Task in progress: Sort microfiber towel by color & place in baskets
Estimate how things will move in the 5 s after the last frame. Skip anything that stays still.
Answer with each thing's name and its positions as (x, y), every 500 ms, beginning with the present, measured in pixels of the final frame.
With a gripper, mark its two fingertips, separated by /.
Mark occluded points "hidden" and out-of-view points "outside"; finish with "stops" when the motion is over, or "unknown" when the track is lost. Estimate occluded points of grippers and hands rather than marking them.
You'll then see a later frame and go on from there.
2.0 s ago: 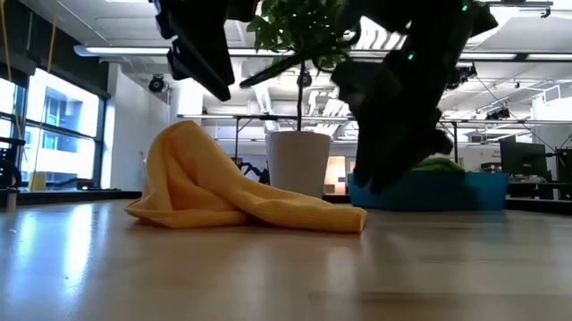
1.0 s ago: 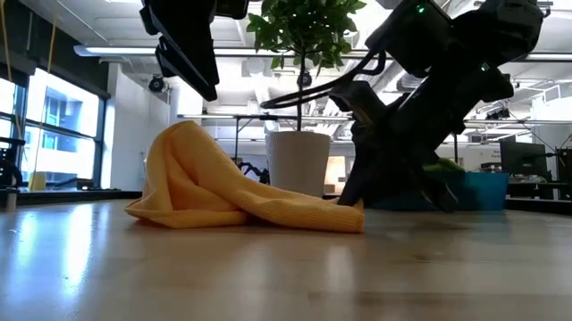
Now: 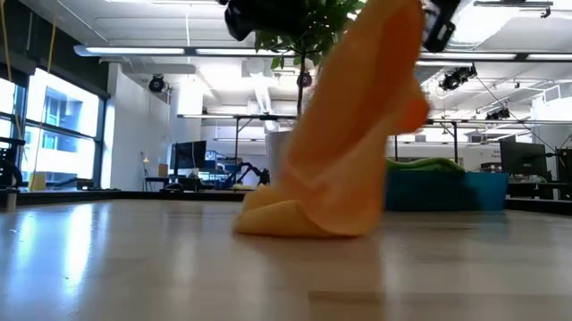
orange microfiber towel: (344, 134) (487, 129) (465, 165) (474, 111) (541, 54) (465, 71) (389, 89) (366, 85) (354, 82) (343, 100) (347, 95)
robot's left gripper: (305, 24)/(308, 8) (308, 30)/(313, 18) outside outside outside outside outside outside outside outside outside
robot's right gripper: outside outside (440, 24)/(440, 24) outside outside outside outside outside outside stops

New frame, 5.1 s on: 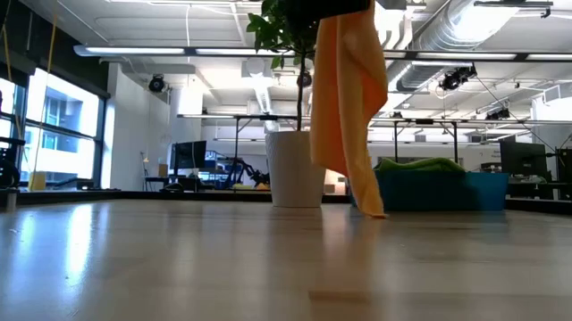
orange microfiber towel: (349, 94) (333, 96) (342, 94) (342, 98) (356, 107) (346, 134) (340, 158) (352, 168) (364, 178) stops
robot's left gripper: outside (357, 8)/outside outside (355, 31)/(361, 28) (361, 14)/(361, 14) (304, 81)/(304, 81) (284, 93)/(284, 93) (278, 99)/(278, 99) (306, 98)/(306, 98) (297, 108)/(297, 108) (289, 114)/(289, 114)
robot's right gripper: outside outside outside outside outside (416, 79)/(416, 79) (422, 111)/(427, 121) (465, 99)/(446, 113) (388, 113)/(382, 124) (374, 152)/(375, 161) (446, 192)/(444, 191)

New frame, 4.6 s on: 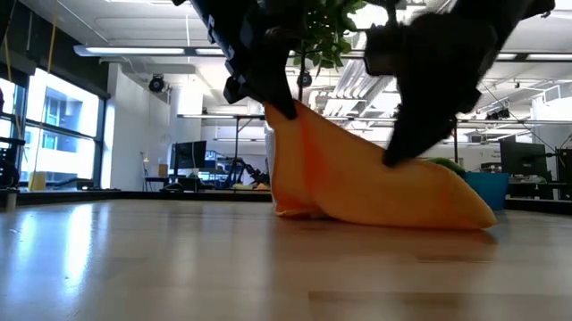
orange microfiber towel: (362, 180) (364, 179) (366, 178) (362, 178) (366, 129) (323, 118) (295, 108) (320, 103) (306, 103) (300, 105) (313, 128)
robot's left gripper: (294, 110)/(294, 110) (289, 115)/(289, 115) (287, 118)/(287, 118) (283, 118)/(283, 118) (263, 51)/(263, 51) outside outside outside outside outside (228, 46)/(228, 46)
robot's right gripper: (386, 163)/(388, 169) (453, 193)/(450, 192) (489, 198)/(483, 197) (488, 194)/(488, 194) (472, 69)/(472, 69) outside outside outside (389, 7)/(389, 7) (379, 18)/(379, 18) (442, 79)/(442, 79)

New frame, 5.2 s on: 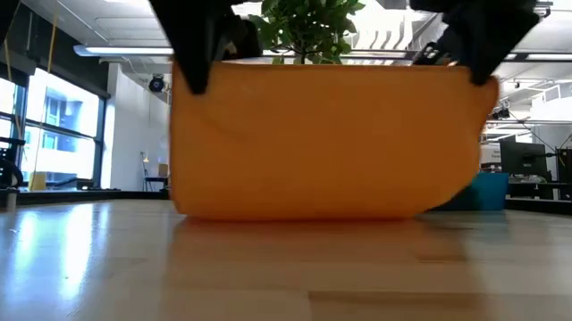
orange microfiber towel: (326, 143) (347, 129) (318, 129) (312, 105) (316, 98) (318, 101) (320, 105) (316, 107) (308, 107) (301, 107) (300, 119)
robot's left gripper: (202, 79)/(202, 79) (191, 29)/(191, 29) (238, 29)/(238, 29) outside outside outside (264, 6)/(264, 6) outside outside (265, 1)/(265, 1) outside
robot's right gripper: (476, 86)/(476, 86) (543, 43)/(543, 43) (427, 59)/(427, 59) outside outside (384, 2)/(384, 2) (387, 18)/(387, 18) (436, 19)/(436, 19) (439, 74)/(439, 74) (376, 22)/(376, 22) (378, 28)/(378, 28)

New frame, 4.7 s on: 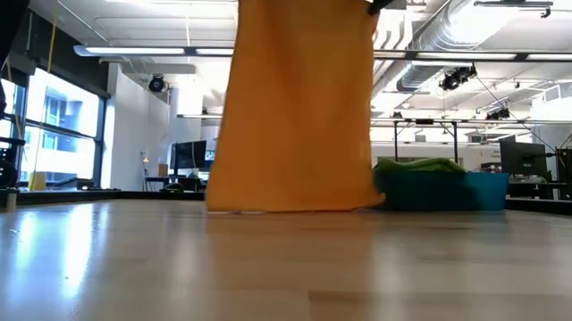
orange microfiber towel: (298, 107) (301, 127) (300, 142) (273, 150) (223, 198) (223, 210) (224, 222) (227, 226) (228, 227) (228, 227) (217, 234)
robot's left gripper: outside outside (257, 7)/(257, 7) outside (126, 91)/(126, 91) (122, 138)/(122, 138) (113, 160)/(113, 160) (57, 161)/(71, 169) (130, 110)/(143, 106) (186, 123)/(200, 113) (155, 221)/(179, 210)
robot's right gripper: (369, 17)/(369, 17) (400, 53)/(400, 53) (486, 111)/(486, 111) outside (404, 136)/(404, 136) (350, 162)/(350, 162) (339, 178)/(337, 176) (354, 158)/(354, 157) (402, 153)/(399, 160) (408, 176)/(406, 179) (422, 210)/(420, 207)

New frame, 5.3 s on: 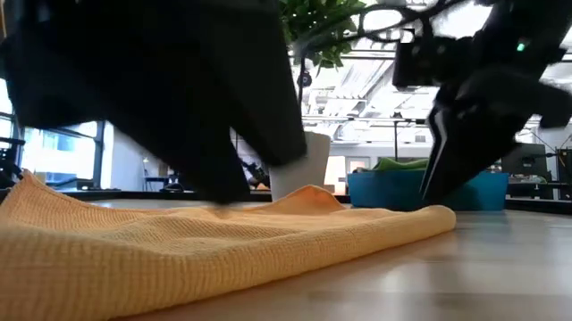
orange microfiber towel: (201, 241) (201, 241) (217, 244) (232, 248) (220, 246) (211, 245) (218, 247) (295, 234) (372, 219) (380, 211) (387, 202)
robot's left gripper: (252, 156)/(298, 115) (113, 104)/(108, 86) (87, 199)/(68, 204) (165, 228)/(149, 229) (192, 222)/(188, 221) (30, 228)/outside (205, 146)/(204, 131) outside outside outside outside
robot's right gripper: (430, 201)/(427, 197) (454, 177)/(457, 188) (429, 183)/(449, 208) (426, 203)/(453, 230) (439, 217)/(451, 228) (444, 224)/(444, 224) (442, 223)/(443, 223) (434, 205)/(434, 205) (431, 168)/(431, 168) (388, 129)/(388, 129) (415, 138)/(415, 138)

